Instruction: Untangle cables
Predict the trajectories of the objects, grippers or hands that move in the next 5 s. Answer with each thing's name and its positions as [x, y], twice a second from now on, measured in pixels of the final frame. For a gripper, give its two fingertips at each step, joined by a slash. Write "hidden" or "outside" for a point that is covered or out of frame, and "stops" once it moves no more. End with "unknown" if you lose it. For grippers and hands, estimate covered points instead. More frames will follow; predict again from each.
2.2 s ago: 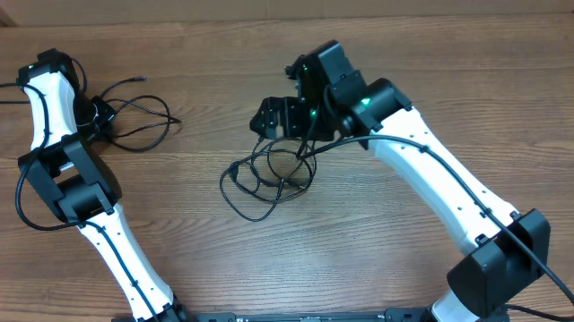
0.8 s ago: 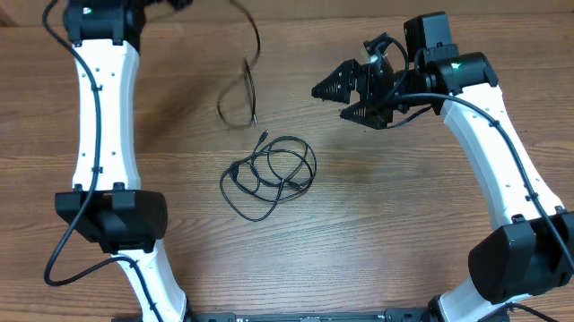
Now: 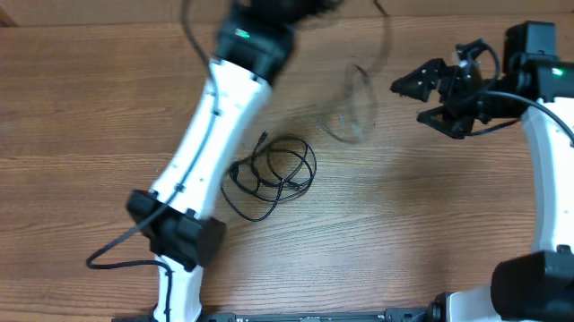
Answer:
short black cable with silver plugs: [361, 89] [396, 116] [398, 101] [396, 97] [396, 97] [396, 97] [397, 98] [417, 87] [471, 64] [480, 80] [480, 109]
robot's left gripper: outside [340, 26]/[386, 6] [266, 79]/[311, 65] [196, 110]/[242, 95] [194, 113]/[240, 99] stops
robot's right gripper: [396, 91]/[419, 116] [410, 98]/[439, 119] [432, 100]/[469, 125] [405, 102]/[441, 124] [386, 112]/[415, 128] [384, 120]/[409, 132] [394, 131]/[397, 133] [416, 117]/[416, 117] [477, 56]/[477, 56] [504, 63]/[504, 63] [490, 94]/[490, 94]

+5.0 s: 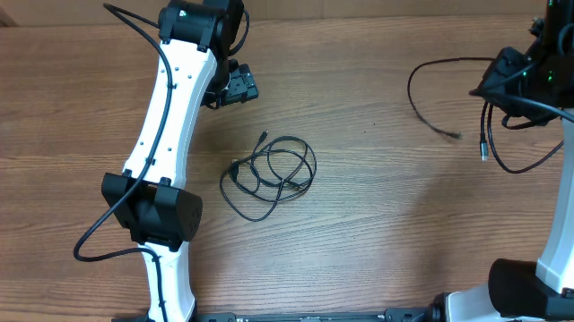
short black cable with silver plugs: [480, 109] [460, 97] [441, 84] [422, 72] [408, 81] [394, 91] [391, 93] [391, 93] [406, 106] [422, 118] [422, 118]
robot's right gripper: [490, 94]/[490, 94] [478, 79]/[478, 79] [447, 80]/[447, 80] [429, 60]/[429, 60] [381, 66]/[416, 80] [367, 60]/[401, 73] [340, 79]/[368, 83] [344, 97]/[366, 99] [361, 117]/[361, 117] [394, 143]/[394, 143] [401, 136]/[405, 136]

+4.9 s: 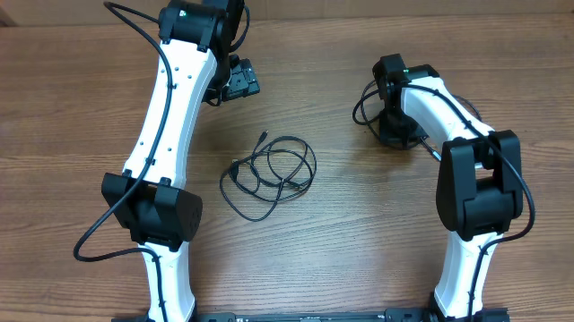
short black cable with silver plugs: [422, 118] [422, 118] [422, 118] [422, 118] [422, 118] [430, 125] [450, 143] [457, 147] [458, 147] [458, 147] [454, 143]
robot's right gripper: [407, 140]/[408, 140] [356, 105]/[386, 107] [354, 119]/[370, 120] [364, 128]/[374, 128] [367, 125]/[377, 125] [373, 132]/[373, 132] [398, 151]/[399, 151] [401, 118]/[445, 126] [475, 117]/[512, 143] [459, 134]/[487, 154] [445, 144]/[464, 156]

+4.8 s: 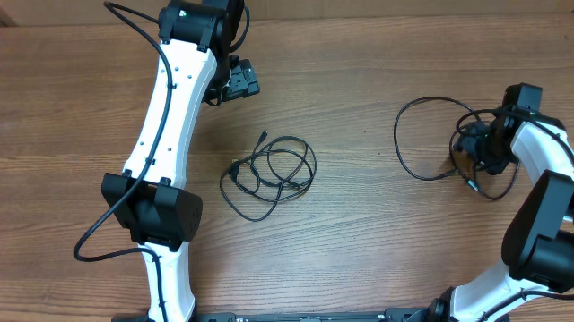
short black cable with silver plugs: [458, 147] [447, 138] [441, 134] [440, 133] [437, 133] [433, 128] [420, 119] [406, 110] [395, 119] stops
robot's left gripper: [197, 108]/[242, 95] [197, 107]/[243, 94] [197, 107]/[243, 94] [197, 107]/[243, 94] [197, 107]/[243, 93] [198, 106]/[243, 92] [198, 106]/[243, 92] [198, 105]/[243, 91] [198, 105]/[243, 91] [216, 105]/[261, 91] [251, 105]/[296, 100]
robot's right gripper: [456, 147]/[475, 161] [436, 138]/[456, 148] [437, 142]/[458, 154] [441, 144]/[447, 148] [443, 152]/[443, 152] [447, 129]/[447, 129] [440, 112]/[440, 112] [415, 95]/[415, 95] [388, 100]/[410, 119] [397, 101]/[428, 124] [406, 117]/[432, 137]

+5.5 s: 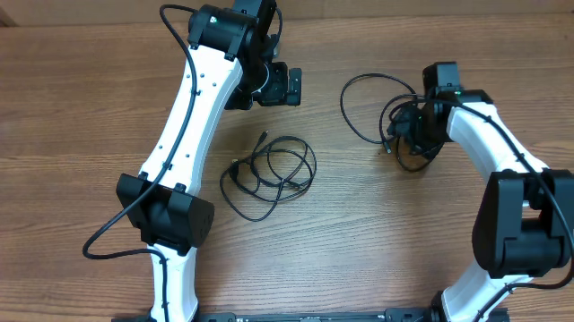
short black cable with silver plugs: [395, 119] [404, 131] [413, 143] [422, 155] [430, 152] [421, 139] [409, 123] [419, 120] [465, 136] [511, 153] [526, 148]
robot's right gripper: [390, 133]/[412, 147] [397, 150]/[399, 152] [406, 169]/[406, 169] [433, 175]/[433, 175] [456, 161]/[456, 161] [430, 124]/[430, 124] [411, 127]/[414, 130] [412, 144]/[412, 144] [459, 163]/[459, 163] [546, 194]/[546, 194] [546, 173]/[546, 173]

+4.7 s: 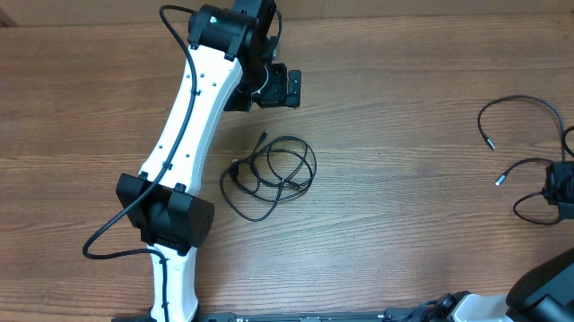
short black cable with silver plugs: [529, 159] [522, 136] [505, 101] [499, 97] [498, 99] [498, 99] [497, 99] [494, 95] [489, 89] stops
robot's right gripper: [547, 194]/[547, 194] [535, 146]/[535, 146] [516, 101]/[518, 105] [507, 90]/[534, 123] [494, 117]/[520, 151] [503, 145]/[525, 181] [472, 139]/[489, 163] [470, 112]/[473, 116] [462, 62]/[477, 82] [472, 75]/[501, 100] [443, 96]/[462, 111]

